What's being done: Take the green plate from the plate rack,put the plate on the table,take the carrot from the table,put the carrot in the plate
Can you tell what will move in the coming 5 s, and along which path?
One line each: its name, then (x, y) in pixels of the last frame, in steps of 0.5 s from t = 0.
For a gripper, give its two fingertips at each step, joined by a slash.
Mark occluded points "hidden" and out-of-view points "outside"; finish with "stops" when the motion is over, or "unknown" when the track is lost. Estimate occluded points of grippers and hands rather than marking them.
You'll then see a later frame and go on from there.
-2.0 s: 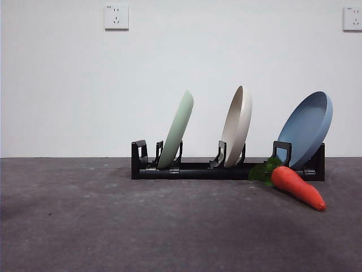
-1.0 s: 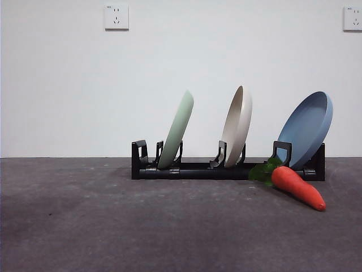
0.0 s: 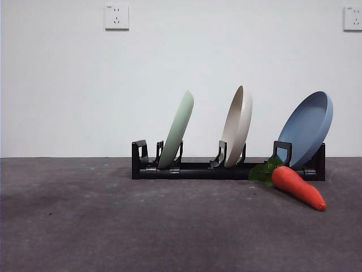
green plate: (176, 130) (176, 130) (176, 130) (176, 130) (176, 130) (176, 128) (177, 125) (178, 88) (163, 45) (159, 47) (171, 130)
left gripper: outside (114, 28)/(136, 0) (157, 65)/(188, 49) (173, 101)/(205, 93) (179, 114)/(200, 110) (186, 111)/(191, 112) (185, 107)/(190, 108) (185, 64)/(190, 65) (178, 39)/(182, 40) outside (183, 130)/(186, 138)

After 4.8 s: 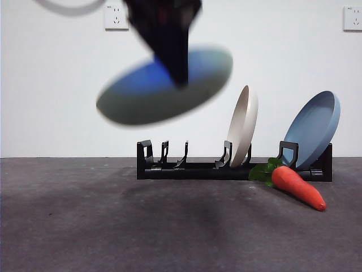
green plate: (165, 86) (179, 184) (181, 195) stops
orange carrot with green leaves: (288, 183) (288, 183) (288, 183) (288, 183) (288, 183) (291, 183) (274, 133) (178, 164) (170, 183) stops
left gripper: (179, 80)/(182, 87) (188, 191)/(192, 202) (184, 196)/(203, 230) outside outside outside outside outside outside outside outside
right gripper: outside outside outside outside (278, 163)/(322, 169) (278, 183)/(308, 183) (265, 135)/(284, 132) (169, 165)/(190, 162) (163, 189)/(194, 186) (208, 65)/(264, 97) outside

